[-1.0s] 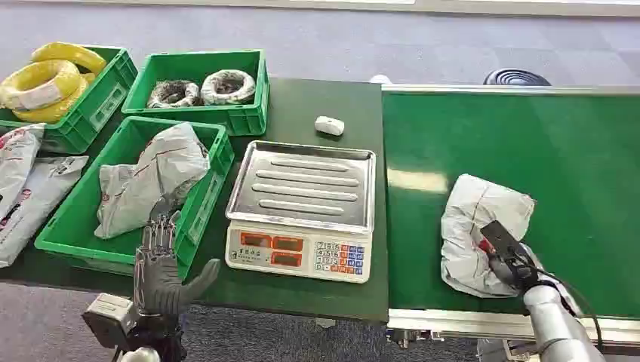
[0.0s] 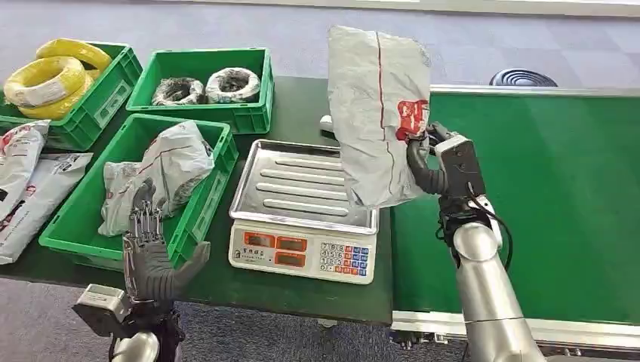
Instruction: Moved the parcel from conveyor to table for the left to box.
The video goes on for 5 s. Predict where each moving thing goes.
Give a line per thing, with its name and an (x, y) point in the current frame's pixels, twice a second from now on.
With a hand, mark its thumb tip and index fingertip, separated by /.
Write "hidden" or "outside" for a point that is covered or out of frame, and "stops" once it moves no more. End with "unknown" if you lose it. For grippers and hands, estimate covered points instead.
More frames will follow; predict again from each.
white parcel with large red logo: (379, 116) (358, 159) (345, 185) (346, 185) (347, 186) (346, 185) (350, 186) (360, 189) (370, 192) (376, 196) (377, 197)
left robot hand: (206, 244)/(151, 182) (203, 236)/(148, 175) (205, 231)/(151, 169) (228, 209)/(177, 145) (288, 179)/(258, 117) (353, 201)/(354, 150) (371, 228)/(379, 181) (367, 224)/(368, 172) (364, 220)/(357, 163) (362, 218)/(353, 166) (362, 215)/(354, 182)
right robot hand: (413, 142)/(428, 127) (387, 181)/(400, 148) (371, 205)/(387, 157) (403, 191)/(449, 135) (452, 188)/(535, 135) (460, 224)/(540, 175) (466, 225)/(548, 177) (467, 222)/(549, 173) (468, 220)/(550, 169) stops

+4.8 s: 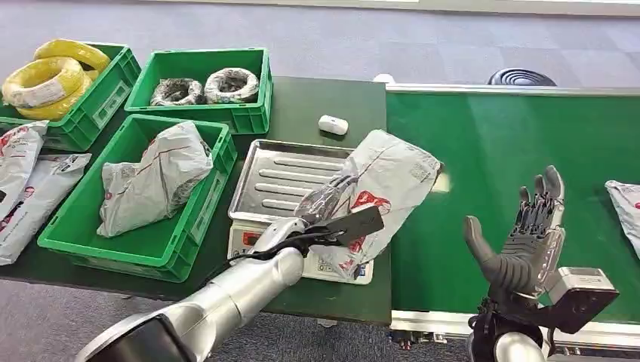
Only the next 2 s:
white parcel with large red logo: (377, 198) (377, 195) (310, 130) (179, 140) (106, 172)
white parcel with small red dots: (630, 210) (628, 216) (625, 222) (623, 226) (621, 231)
left robot hand: (363, 217)/(356, 178) (360, 212)/(352, 188) (301, 148)/(281, 127) (182, 154)/(156, 137) (94, 199)/(51, 179)
right robot hand: (470, 218)/(551, 168) (470, 217)/(551, 167) (474, 221)/(555, 175) (486, 243)/(569, 198) (500, 261)/(587, 219)

